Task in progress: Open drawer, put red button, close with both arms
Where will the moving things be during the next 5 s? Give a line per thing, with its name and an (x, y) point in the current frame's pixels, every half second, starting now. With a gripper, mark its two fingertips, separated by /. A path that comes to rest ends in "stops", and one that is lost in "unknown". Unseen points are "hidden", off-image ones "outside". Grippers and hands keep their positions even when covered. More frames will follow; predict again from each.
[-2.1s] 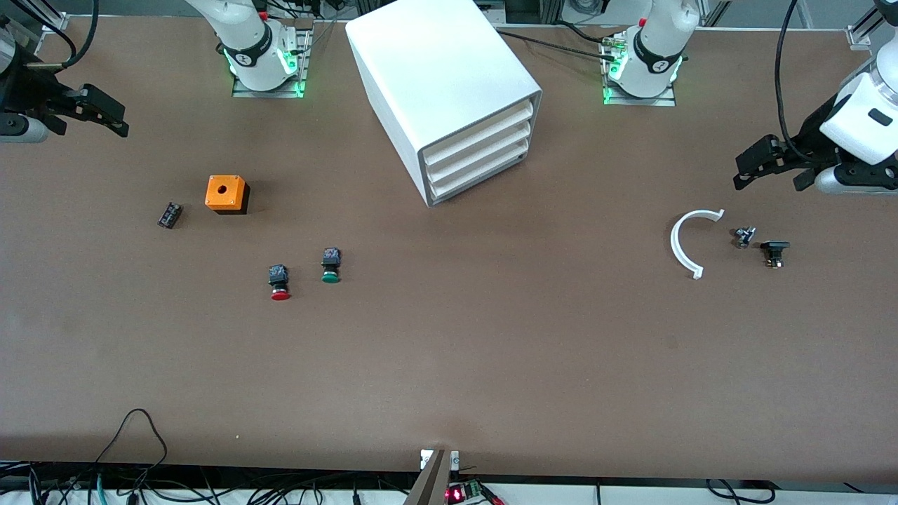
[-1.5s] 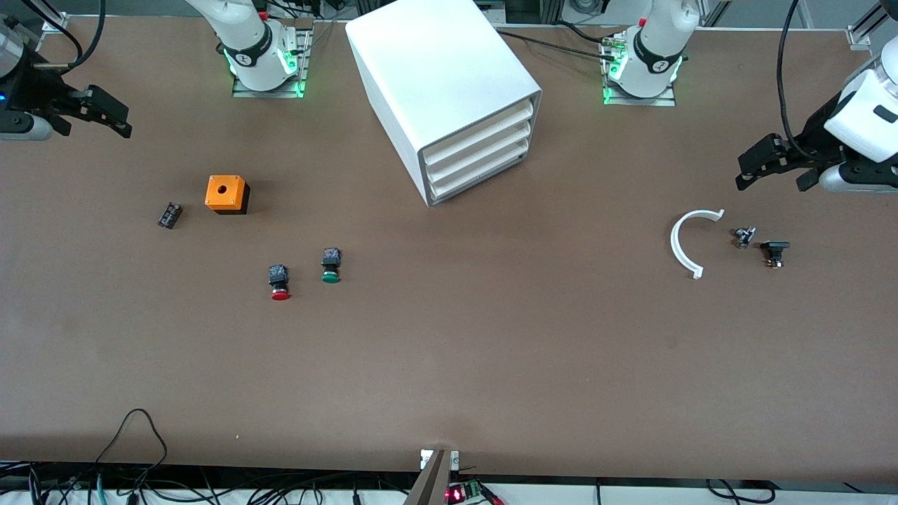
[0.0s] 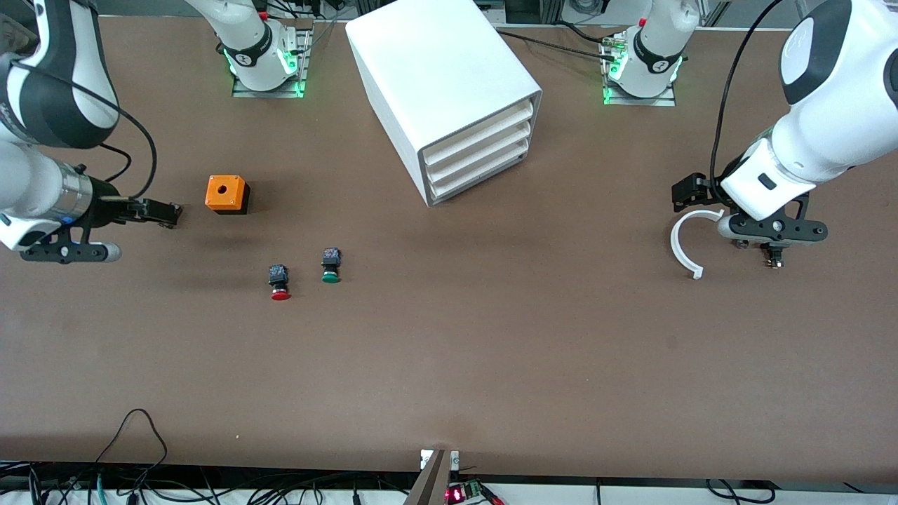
white drawer: (459, 112) (459, 112) (459, 112) (459, 112) (459, 112) (459, 112) (462, 118) (477, 144) (497, 178) stops
robot's left gripper: (677, 207)/(728, 212) (652, 225)/(697, 229) (600, 226)/(633, 228) (546, 195)/(569, 202) (514, 161)/(532, 174) (498, 144)/(512, 159) (495, 141)/(501, 147) (519, 170)/(523, 174) (540, 202)/(547, 208) (583, 231)/(601, 248) (662, 233)/(694, 257)
robot's right gripper: (127, 220)/(173, 221) (187, 251)/(231, 247) (199, 267)/(241, 263) (229, 279)/(269, 274) (240, 284)/(278, 278) (252, 286)/(289, 278) (257, 287)/(293, 278) (269, 285)/(287, 280) (274, 292)/(291, 287) (255, 299)/(273, 294) (262, 301)/(282, 290)

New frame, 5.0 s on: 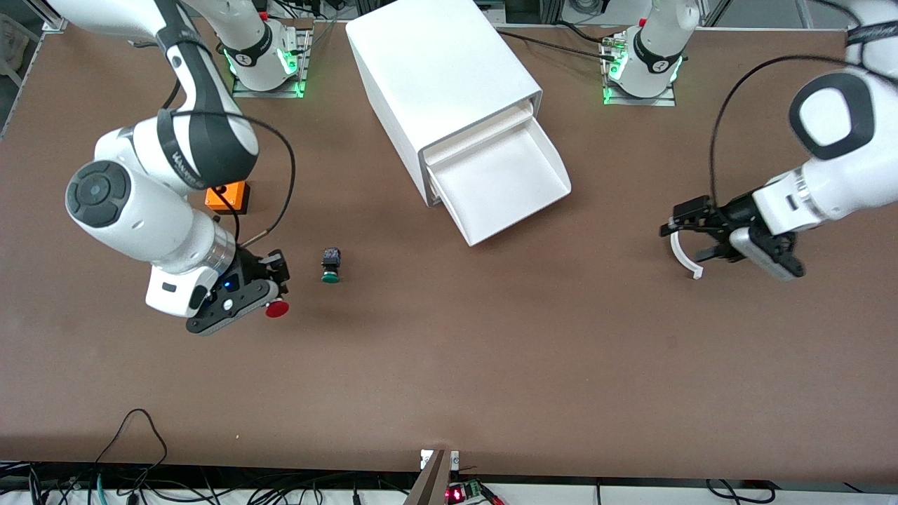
red push button: (275, 289) (339, 253) (398, 219) (459, 197) (488, 186) (494, 191) stops
robot's left gripper: (665, 233)/(698, 256) (757, 194)/(813, 209) (766, 194)/(824, 199) (767, 195)/(824, 199) (774, 195)/(830, 197) (774, 194)/(829, 197) (773, 195)/(828, 198) (774, 195)/(829, 198) (722, 226)/(772, 229) (614, 270)/(655, 266) (551, 262)/(586, 249)
robot's right gripper: (263, 301)/(283, 290) (327, 268)/(344, 250) (398, 234)/(405, 212) (458, 213)/(455, 193) (485, 203)/(479, 186) (494, 203)/(487, 187) (498, 205)/(490, 189) (501, 211)/(497, 174) (420, 258)/(445, 222) (338, 283)/(389, 272) (239, 259)/(291, 273)

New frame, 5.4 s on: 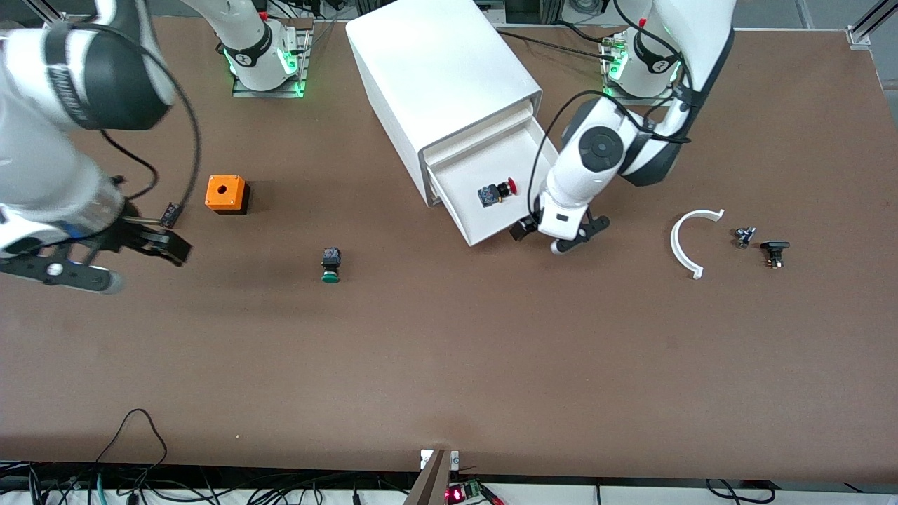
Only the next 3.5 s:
white drawer: (497, 178) (484, 156) (471, 133) (459, 112) stops
robot's left gripper: (518, 236)/(549, 218) (481, 198)/(511, 180) (463, 174)/(495, 159) (472, 185)/(504, 169) (564, 254)/(594, 233) (684, 238)/(730, 229) (731, 193)/(782, 187) (731, 181)/(784, 180)
robot's right gripper: (120, 247)/(177, 260) (74, 214)/(132, 218) (81, 197)/(134, 200) (82, 185)/(135, 188) (73, 182)/(128, 185) (67, 178)/(123, 182) (72, 173)/(126, 176) (72, 171)/(126, 174)

